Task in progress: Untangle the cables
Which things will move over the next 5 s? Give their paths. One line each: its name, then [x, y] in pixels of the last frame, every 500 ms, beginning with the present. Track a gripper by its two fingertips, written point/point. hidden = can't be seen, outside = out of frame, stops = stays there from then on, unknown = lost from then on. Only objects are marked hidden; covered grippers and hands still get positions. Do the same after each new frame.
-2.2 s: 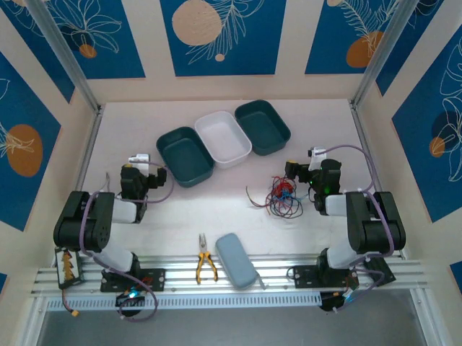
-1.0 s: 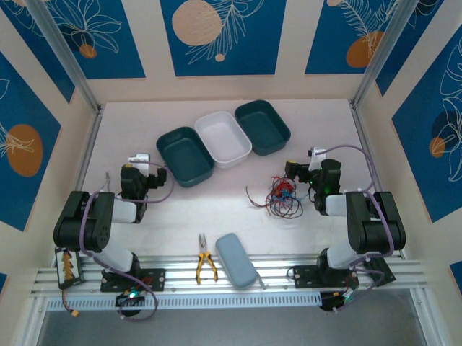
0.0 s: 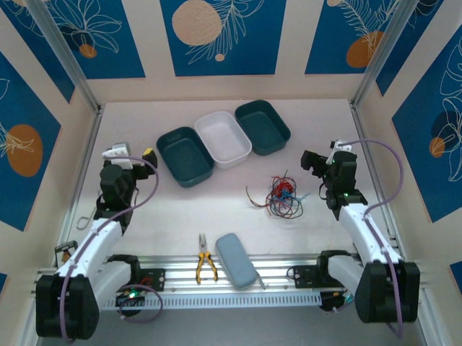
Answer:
robot's left gripper: [122, 154]/[148, 150] [181, 170]/[204, 171] [218, 173]/[238, 177] [235, 183]/[250, 187] [242, 193]/[246, 194] [244, 192]/[245, 192] [244, 187]/[254, 189] [240, 180]/[252, 182] [239, 180]/[254, 183] [243, 183]/[254, 185] [248, 187]/[250, 188]
robot's right gripper: [310, 154]/[335, 160] [297, 180]/[317, 188] [294, 187]/[306, 193] [291, 187]/[300, 194] [282, 196]/[290, 201] [270, 201]/[276, 205] [270, 203]/[275, 205] [277, 198]/[283, 201] [283, 179]/[292, 183] [275, 174]/[283, 175] [274, 179]/[280, 181]

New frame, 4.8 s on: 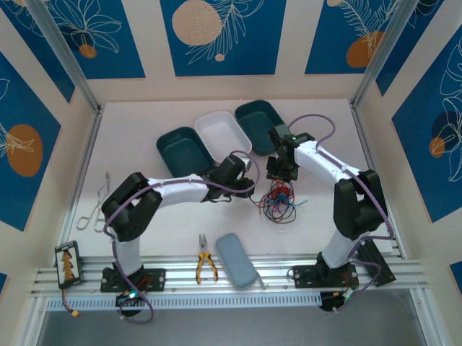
tangled cable bundle: [279, 205] [279, 205] [273, 201] [265, 195] [264, 192] [273, 194] [269, 197] stops
red cable: [279, 192] [279, 192] [271, 187] [259, 179] [257, 175] [269, 177] [266, 179] [265, 180] [264, 180] [265, 179] [266, 175]
red cable: [276, 197] [276, 197] [269, 192] [258, 185] [255, 182] [266, 185] [263, 188] [263, 190] stops
robot's left gripper: [246, 187]/[252, 189] [249, 188]/[249, 188] [240, 186]/[240, 186] [224, 187]/[224, 187] [226, 189]/[226, 189] [222, 190]/[234, 191] [228, 172]/[249, 178] [243, 176]/[262, 184] [248, 182]/[262, 186] [249, 185]/[257, 187] [250, 187]/[255, 188]
robot's right gripper: [273, 178]/[280, 179] [275, 182]/[281, 183] [268, 179]/[268, 179] [259, 170]/[259, 170] [267, 160]/[267, 160] [277, 158]/[277, 158] [276, 163]/[276, 163] [271, 164]/[271, 164] [270, 164]/[270, 164] [275, 162]/[275, 162] [278, 153]/[279, 153]

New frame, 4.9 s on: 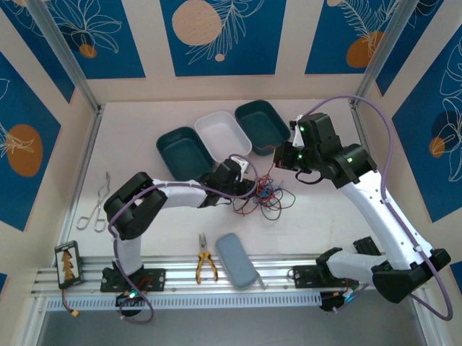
tangled cable bundle: [268, 198] [275, 196] [282, 193] [279, 193] [275, 194] [274, 194] [281, 193] [264, 186] [262, 190] [265, 194] [260, 194]
red cable: [265, 176] [270, 169] [274, 162] [270, 166] [268, 162] [274, 152] [285, 139] [276, 140] [272, 139] [273, 140] [270, 136]
red cable: [261, 193] [265, 193] [270, 193] [268, 195] [266, 197] [267, 197] [280, 195] [269, 187] [268, 191] [271, 197] [266, 199]
robot's left gripper: [250, 187]/[256, 188] [250, 187]/[255, 189] [246, 186]/[256, 189] [241, 175]/[259, 178] [252, 183]/[264, 184] [253, 184]/[261, 185] [250, 189]/[259, 190] [240, 179]/[255, 183] [248, 164]/[261, 174] [258, 173]/[269, 187] [264, 169]/[273, 179]
robot's right gripper: [277, 156]/[278, 156] [284, 139]/[285, 139] [287, 134]/[287, 134] [278, 146]/[278, 146] [274, 141]/[275, 141] [289, 122]/[289, 122] [298, 101]/[299, 101] [290, 104]/[290, 104] [283, 105]/[283, 105] [282, 105]/[282, 105] [276, 108]/[277, 108]

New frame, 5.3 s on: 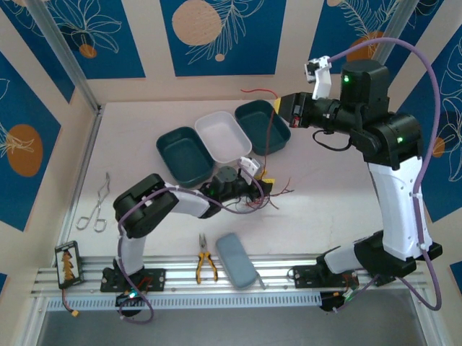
red cable: [268, 134] [275, 113] [287, 97] [282, 89] [271, 95] [266, 106] [263, 122] [265, 129] stops
red cable: [263, 200] [262, 208] stops
robot's left gripper: [267, 173]/[274, 181] [265, 182]/[272, 188] [258, 172]/[274, 187] [234, 161]/[254, 177] [205, 159]/[230, 171] [199, 163]/[225, 173] [200, 166]/[225, 174] [200, 167]/[225, 176] [200, 169]/[225, 176] stops
robot's right gripper: [277, 104]/[277, 104] [290, 85]/[290, 85] [305, 68]/[305, 68] [296, 48]/[297, 48] [279, 51]/[279, 51] [274, 76]/[274, 76] [267, 104]/[267, 104] [266, 113]/[266, 113] [272, 126]/[272, 127] [267, 132]/[271, 133] [269, 127]/[278, 129]

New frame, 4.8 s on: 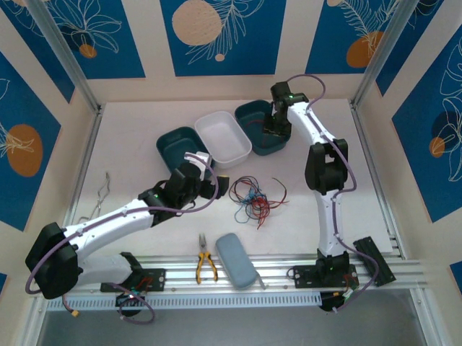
red cable: [261, 208] [261, 208] [261, 208] [261, 208] [261, 208] [260, 204] [257, 194] [256, 181] [258, 168] [257, 164] [257, 157]
robot's left gripper: [199, 170]/[224, 177] [198, 168]/[223, 173] [198, 173]/[222, 174] [204, 178]/[227, 179] [204, 180]/[227, 181] [212, 180]/[233, 183] [222, 177]/[241, 185] [224, 180]/[243, 189] [224, 179]/[243, 188] [230, 175]/[247, 186] [247, 187]/[256, 194]
robot's right gripper: [267, 133]/[275, 134] [270, 131]/[279, 133] [257, 171]/[266, 171] [259, 213]/[267, 214] [262, 221]/[268, 222] [263, 202]/[263, 202] [263, 187]/[264, 187] [258, 166]/[258, 166] [264, 145]/[264, 145] [260, 142]/[260, 142] [260, 137]/[260, 137]

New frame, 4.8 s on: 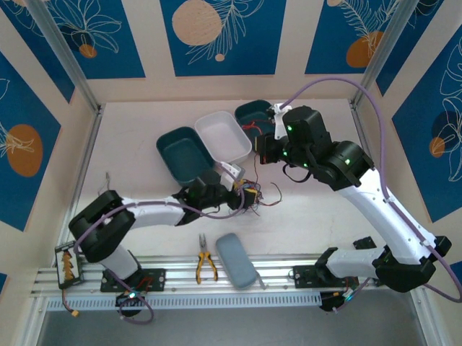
red cable: [256, 161] [260, 152] [272, 135] [282, 114] [274, 102] [264, 107] [261, 121] [264, 128] [263, 130] [260, 132] [259, 132]
robot's left gripper: [243, 182]/[256, 193] [246, 191]/[252, 196] [243, 195]/[249, 199] [237, 188]/[254, 200] [220, 174]/[240, 188] [201, 173]/[225, 185] [196, 174]/[221, 185] stops
robot's right gripper: [260, 140]/[260, 140] [265, 129]/[266, 129] [280, 107]/[280, 106] [287, 82]/[287, 82] [281, 69]/[281, 69] [263, 73]/[264, 73] [264, 98]/[264, 98] [271, 115]/[272, 115] [266, 123]/[266, 123] [262, 130]/[263, 130] [262, 137]/[264, 137]

